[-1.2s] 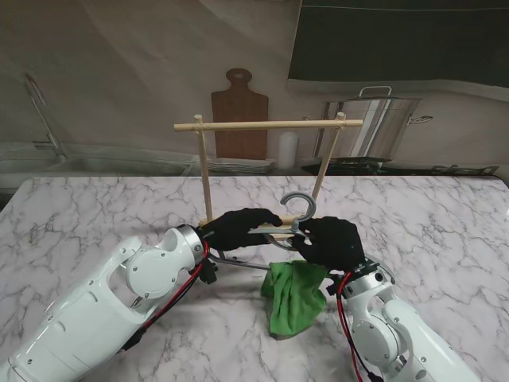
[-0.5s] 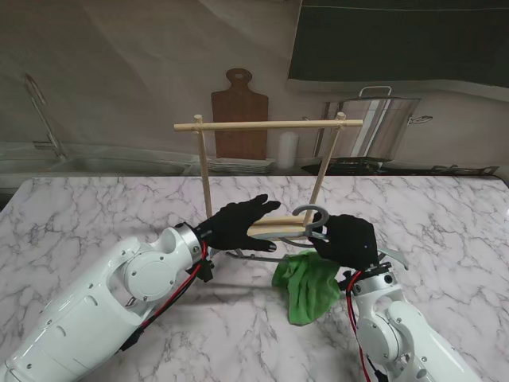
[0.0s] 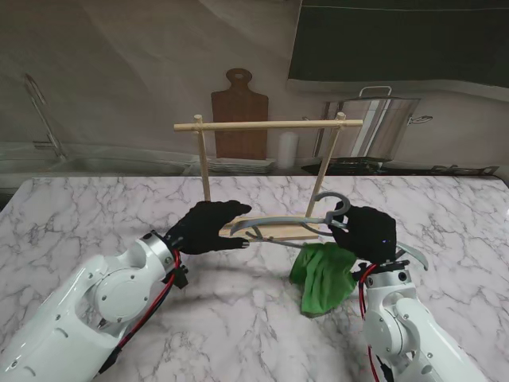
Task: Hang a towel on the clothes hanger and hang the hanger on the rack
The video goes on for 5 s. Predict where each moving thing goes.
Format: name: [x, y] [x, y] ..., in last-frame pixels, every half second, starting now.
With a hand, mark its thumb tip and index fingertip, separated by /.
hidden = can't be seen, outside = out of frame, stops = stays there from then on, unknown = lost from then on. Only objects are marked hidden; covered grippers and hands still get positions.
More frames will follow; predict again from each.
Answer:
grey plastic clothes hanger: [328, 232] [328, 218] [320, 201] [311, 179] [315, 160] [314, 159] [304, 165] [300, 170] stops
green towel: [324, 277] [323, 264] [316, 248] [308, 229] [309, 210] [309, 208] [298, 213] [293, 211] stops
left black-gloved robot hand: [248, 244]/[251, 208] [206, 237]/[203, 208] [194, 241]/[189, 219] [192, 240]/[188, 218] [191, 241]/[186, 220] [192, 241]/[188, 220] [193, 240]/[188, 220] [194, 241]/[189, 220] [194, 241]/[190, 220] [195, 235]/[190, 216] [196, 224]/[191, 208]
right black-gloved robot hand: [329, 226]/[337, 207] [332, 213]/[337, 201] [320, 199]/[324, 182] [309, 177]/[317, 160] [312, 162]/[320, 142] [309, 162]/[319, 141] [300, 162]/[312, 145] [293, 166]/[311, 148] [297, 167]/[319, 148] [323, 172]/[345, 153] [367, 181]/[385, 162]

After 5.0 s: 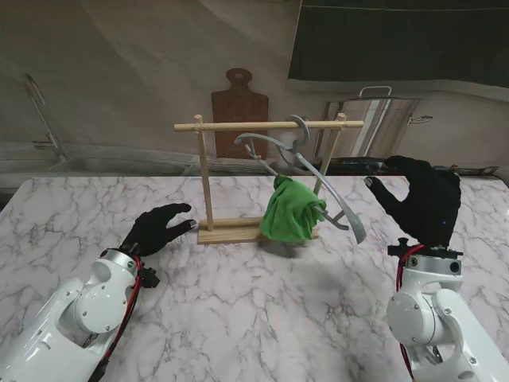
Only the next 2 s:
grey plastic clothes hanger: [299, 174] [299, 177] [295, 179] [292, 178] [289, 176]
left black-gloved robot hand: [196, 224]/[191, 208] [203, 223]/[201, 207] [205, 224]/[204, 208] [208, 223]/[207, 210] [209, 225]/[208, 215]
right black-gloved robot hand: [367, 181]/[385, 162] [327, 215]/[329, 187] [288, 228]/[289, 199] [301, 224]/[304, 206] [306, 230]/[308, 218]

